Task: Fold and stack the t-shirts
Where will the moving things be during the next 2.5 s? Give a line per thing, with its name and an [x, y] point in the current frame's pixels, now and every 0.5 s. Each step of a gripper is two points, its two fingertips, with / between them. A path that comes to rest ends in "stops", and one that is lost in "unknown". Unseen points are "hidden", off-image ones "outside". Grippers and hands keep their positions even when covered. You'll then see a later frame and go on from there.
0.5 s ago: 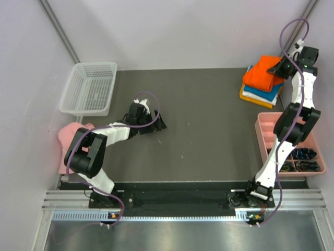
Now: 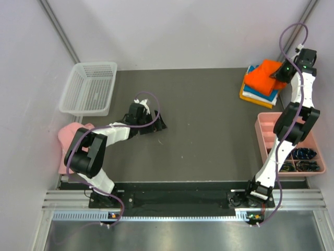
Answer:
robot's left gripper: [153, 130]/[166, 127] [153, 130]/[166, 127] [153, 129]/[166, 126] [146, 123]/[160, 119] [132, 123]/[148, 120] [125, 130]/[141, 126]
robot's right gripper: [272, 77]/[272, 77] [270, 75]/[282, 83] [277, 67]/[293, 77] [255, 71]/[273, 80] [223, 102]/[243, 106] [204, 138]/[224, 139]

